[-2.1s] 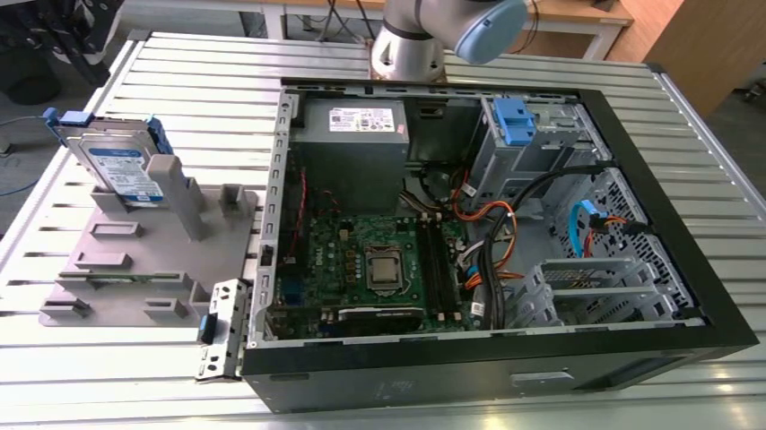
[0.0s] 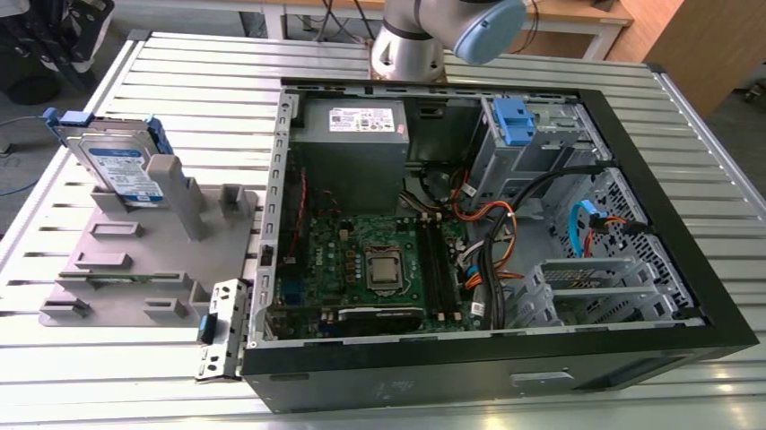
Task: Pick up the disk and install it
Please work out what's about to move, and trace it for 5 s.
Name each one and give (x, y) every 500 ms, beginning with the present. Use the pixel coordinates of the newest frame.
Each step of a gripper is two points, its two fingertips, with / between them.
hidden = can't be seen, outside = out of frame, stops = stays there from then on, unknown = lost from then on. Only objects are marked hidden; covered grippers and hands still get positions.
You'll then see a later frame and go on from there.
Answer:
gripper: (96, 95)/(96, 95) (97, 99)/(96, 98) (97, 100)/(97, 100) (97, 100)/(97, 100) (99, 102)/(98, 102) (99, 106)/(98, 106) (99, 110)/(99, 110) (101, 114)/(100, 114) (101, 118)/(100, 118) stops

